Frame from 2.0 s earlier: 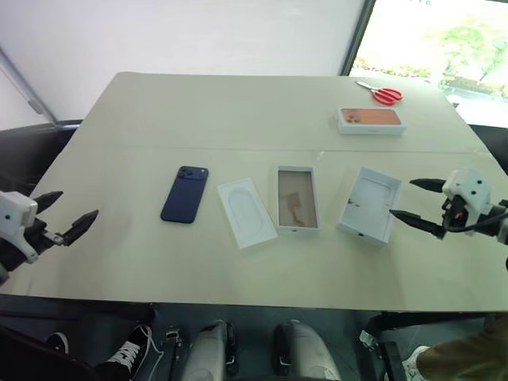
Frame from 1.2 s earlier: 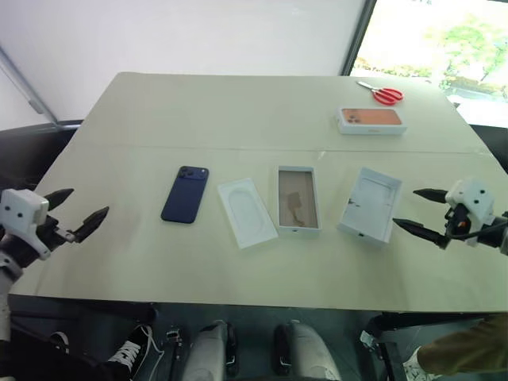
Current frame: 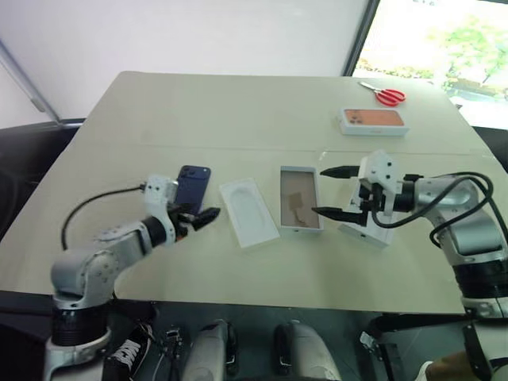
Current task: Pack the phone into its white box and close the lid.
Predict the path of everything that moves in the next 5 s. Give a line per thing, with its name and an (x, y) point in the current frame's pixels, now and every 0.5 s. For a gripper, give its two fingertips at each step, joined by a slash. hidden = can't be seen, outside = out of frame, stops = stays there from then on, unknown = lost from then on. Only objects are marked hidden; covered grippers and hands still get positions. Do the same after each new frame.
white tray insert: (249, 213) (249, 213) (249, 213) (252, 210) (253, 206) (232, 186) (232, 180) (249, 187) (267, 195) (272, 203) (273, 204)
white box base: (301, 199) (301, 199) (301, 199) (303, 200) (303, 200) (303, 200) (298, 201) (286, 203) (275, 205) stops
left gripper: (195, 206)/(221, 209) (238, 206)/(242, 204) (229, 212)/(242, 194) (234, 209)/(238, 202) (231, 207)/(233, 205) (212, 187)/(214, 184) (213, 180)/(215, 178) (230, 186)/(232, 183) (247, 191)/(250, 189) (259, 189)/(263, 185) (244, 180)/(247, 176)
right gripper: (319, 173)/(310, 209) (321, 171)/(310, 206) (322, 169)/(312, 204) (323, 167)/(312, 202) (322, 165)/(311, 200) (305, 200)/(300, 224) (305, 220)/(303, 231) (313, 211)/(311, 224) (321, 202)/(318, 217) (315, 197)/(312, 212) (295, 183)/(290, 196)

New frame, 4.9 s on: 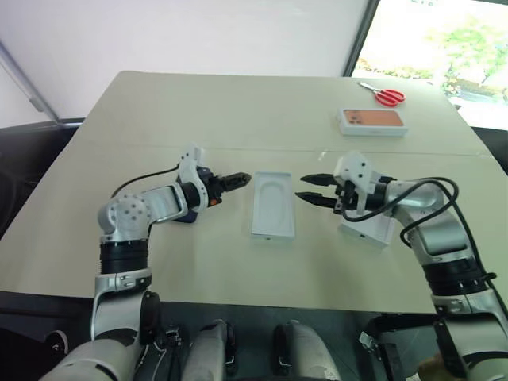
dark blue phone: (185, 194) (185, 194) (184, 194) (182, 195) (179, 196) (184, 195) (190, 195) (195, 194) (192, 195) stops
left gripper: (248, 181)/(252, 176) (225, 178)/(227, 173) (212, 177)/(214, 173) (191, 184)/(195, 178) (163, 185)/(167, 180) (177, 189)/(182, 184) (189, 190)/(195, 185) (202, 190)/(208, 187) (200, 193)/(206, 190) (198, 198)/(202, 195) (196, 198)/(200, 196)
right gripper: (300, 179)/(294, 193) (275, 202)/(272, 208) (263, 208)/(263, 210) (252, 189)/(251, 191) (206, 183)/(205, 185) (205, 190)/(204, 194) (208, 190)/(207, 193) (211, 189)/(210, 192) (210, 190)/(209, 193) (210, 190)/(209, 194) (224, 192)/(222, 202)

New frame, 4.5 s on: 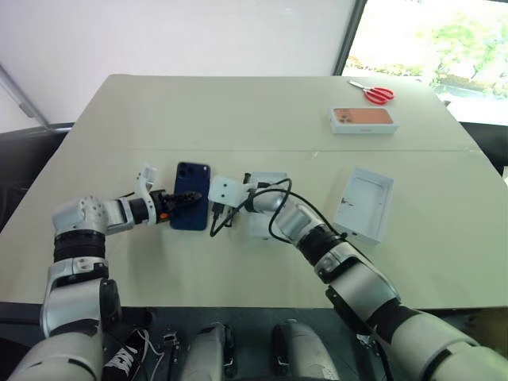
dark blue phone: (190, 196) (189, 196) (188, 196) (190, 193) (192, 191) (194, 190) (192, 178) (198, 168) (215, 174) (234, 183) (247, 189)
white tray insert: (269, 204) (271, 204) (272, 203) (270, 203) (269, 203) (269, 203) (251, 197) (244, 193) stops
white box base: (269, 206) (271, 206) (272, 206) (270, 206) (269, 205) (269, 205) (251, 198) (244, 195) stops
left gripper: (198, 198)/(202, 195) (196, 198)/(200, 196) (194, 199)/(197, 196) (195, 196)/(198, 193) (197, 194)/(200, 191) (199, 193)/(202, 190) (198, 181)/(200, 178) (203, 173)/(206, 170) (220, 176)/(223, 173) (239, 183)/(243, 180) (253, 187)/(259, 182)
right gripper: (210, 190)/(209, 194) (224, 192)/(222, 202) (239, 194)/(236, 210) (260, 206)/(258, 227) (264, 216)/(262, 232) (268, 227)/(267, 237) (250, 220)/(247, 230) (239, 213)/(234, 234) (254, 199)/(248, 222) (274, 184)/(267, 206) (283, 175)/(275, 198)

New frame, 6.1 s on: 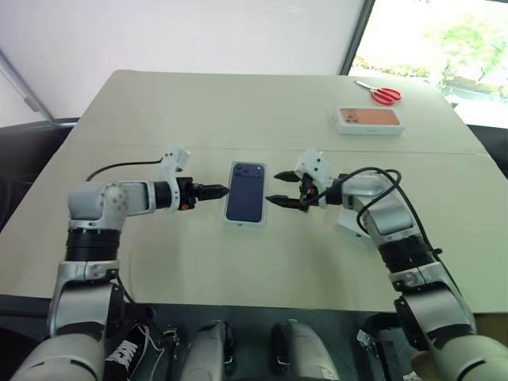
dark blue phone: (245, 192) (245, 192) (248, 193) (279, 198) (308, 203) (323, 205) stops
white tray insert: (245, 192) (245, 192) (248, 193) (279, 198) (308, 203) (323, 206) stops
white box base: (245, 194) (245, 194) (248, 194) (278, 199) (308, 204) (324, 207) stops
white box lid with blue phone picture: (368, 206) (368, 206) (371, 207) (378, 209) (387, 211) (393, 211) (393, 211) (391, 210) (393, 211) (395, 212) (398, 213)
left gripper: (227, 192)/(229, 190) (215, 193)/(217, 190) (227, 194)/(229, 192) (258, 198)/(259, 195) (286, 201)/(288, 199) (300, 207)/(301, 204) (300, 204)/(301, 202) (296, 201)/(298, 199) (296, 200)/(298, 198) (287, 198)/(289, 196) (266, 194)/(267, 191)
right gripper: (274, 176)/(265, 198) (273, 185)/(270, 193) (271, 193)/(271, 195) (300, 197)/(300, 199) (330, 200)/(330, 203) (343, 199)/(343, 202) (343, 200)/(343, 203) (340, 203)/(340, 206) (340, 210)/(340, 212) (343, 216)/(343, 218) (350, 219)/(350, 222)

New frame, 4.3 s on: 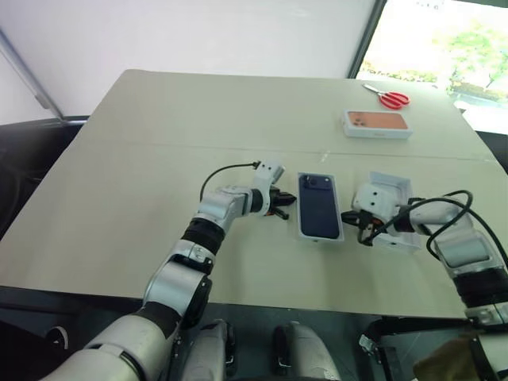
white box lid with blue phone picture: (394, 211) (397, 212) (400, 213) (402, 212) (404, 211) (401, 209) (398, 208) (394, 203) (379, 178) (304, 151) (280, 170)
left gripper: (296, 199)/(298, 198) (274, 195)/(276, 193) (263, 185)/(266, 186) (246, 180)/(256, 192) (236, 176)/(251, 200) (244, 179)/(256, 211) (250, 181)/(260, 219) (247, 180)/(259, 216) (245, 175)/(259, 210) (233, 156)/(252, 185) (235, 157)/(249, 175)
right gripper: (340, 214)/(340, 217) (347, 218)/(347, 220) (354, 216)/(352, 220) (359, 192)/(348, 205) (373, 174)/(352, 191) (365, 193)/(354, 202) (359, 209)/(356, 212) (363, 204)/(361, 208) (358, 179)/(357, 182) (295, 148)/(294, 146) (275, 164)/(273, 162)

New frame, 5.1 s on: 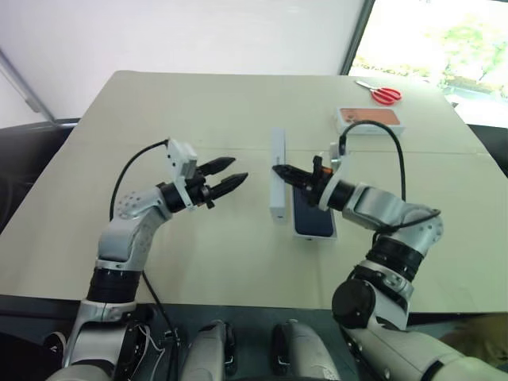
dark blue phone: (313, 204) (313, 204) (316, 204) (316, 204) (316, 204) (317, 205) (319, 206) (320, 205) (322, 205) stops
white box base: (314, 206) (314, 206) (316, 206) (316, 206) (316, 206) (317, 207) (319, 209) (320, 208) (322, 208) stops
white box lid with blue phone picture: (279, 175) (280, 194) (290, 194) (307, 200) (306, 206) (309, 206) (312, 206) (317, 204) (322, 203) stops
left gripper: (236, 159)/(248, 174) (255, 171)/(256, 173) (282, 184)/(283, 186) (305, 188)/(306, 190) (284, 175)/(286, 176) (285, 188)/(287, 190) (286, 202)/(288, 204) (291, 201)/(293, 202) (296, 198)/(297, 200) (299, 196)/(300, 197) (290, 176)/(292, 177)
right gripper: (273, 169)/(271, 167) (275, 184)/(274, 182) (302, 176)/(294, 165) (352, 161)/(328, 171) (341, 160)/(336, 164) (339, 177)/(335, 181) (336, 194)/(335, 197) (340, 198)/(339, 200) (344, 198)/(343, 200) (346, 200)/(346, 203) (349, 175)/(348, 177)

